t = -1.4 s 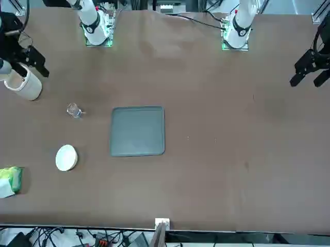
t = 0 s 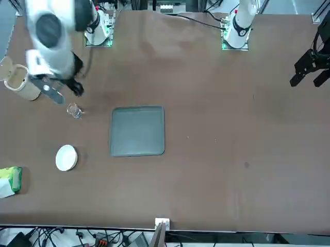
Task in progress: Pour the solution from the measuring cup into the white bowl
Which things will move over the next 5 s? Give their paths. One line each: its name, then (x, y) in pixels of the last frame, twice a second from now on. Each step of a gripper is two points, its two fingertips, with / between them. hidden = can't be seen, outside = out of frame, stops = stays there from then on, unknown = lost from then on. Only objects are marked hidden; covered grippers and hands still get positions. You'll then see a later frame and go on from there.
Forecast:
left gripper: (80, 95)/(62, 89) (81, 103)/(70, 95) (81, 111)/(78, 101) (81, 119)/(86, 107) (77, 119)/(82, 105) (74, 119)/(80, 104) (72, 119)/(79, 104) (71, 119)/(78, 104) (70, 118)/(77, 105) (70, 118)/(76, 105) (70, 122)/(75, 109)

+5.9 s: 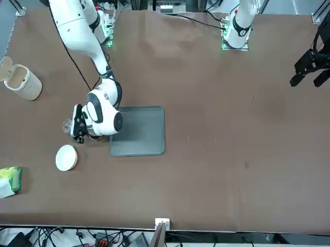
clear measuring cup: (70, 127) (65, 138) (62, 147) (63, 148) (65, 150) (67, 149) (70, 147) (69, 145) (66, 142) (63, 140) (61, 141)
left gripper: (70, 134)/(73, 121) (65, 145)/(68, 132) (63, 154)/(65, 141) (64, 156)/(65, 142) (65, 157)/(66, 143) (68, 157)/(67, 143) (72, 155)/(69, 140) (72, 153)/(68, 138) (70, 151)/(66, 136) (68, 149)/(63, 134) (65, 150)/(61, 136)

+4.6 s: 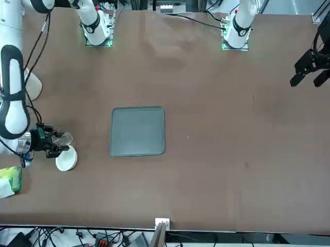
clear measuring cup: (62, 139) (61, 142) (61, 141) (65, 137) (66, 125) (68, 112) (69, 109) (70, 109) stops
left gripper: (68, 148)/(63, 134) (65, 151)/(60, 137) (65, 150)/(61, 135) (67, 147)/(64, 132) (66, 134)/(67, 119) (66, 120)/(70, 107) (67, 116)/(72, 103) (67, 115)/(73, 103) (69, 115)/(75, 102) (75, 116)/(80, 102) (80, 117)/(84, 101)

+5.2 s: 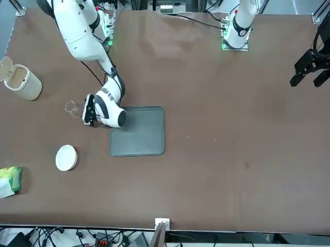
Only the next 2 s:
left gripper: (83, 118)/(87, 101) (89, 119)/(87, 103) (84, 113)/(76, 102) (68, 102)/(55, 96) (53, 91)/(34, 90)

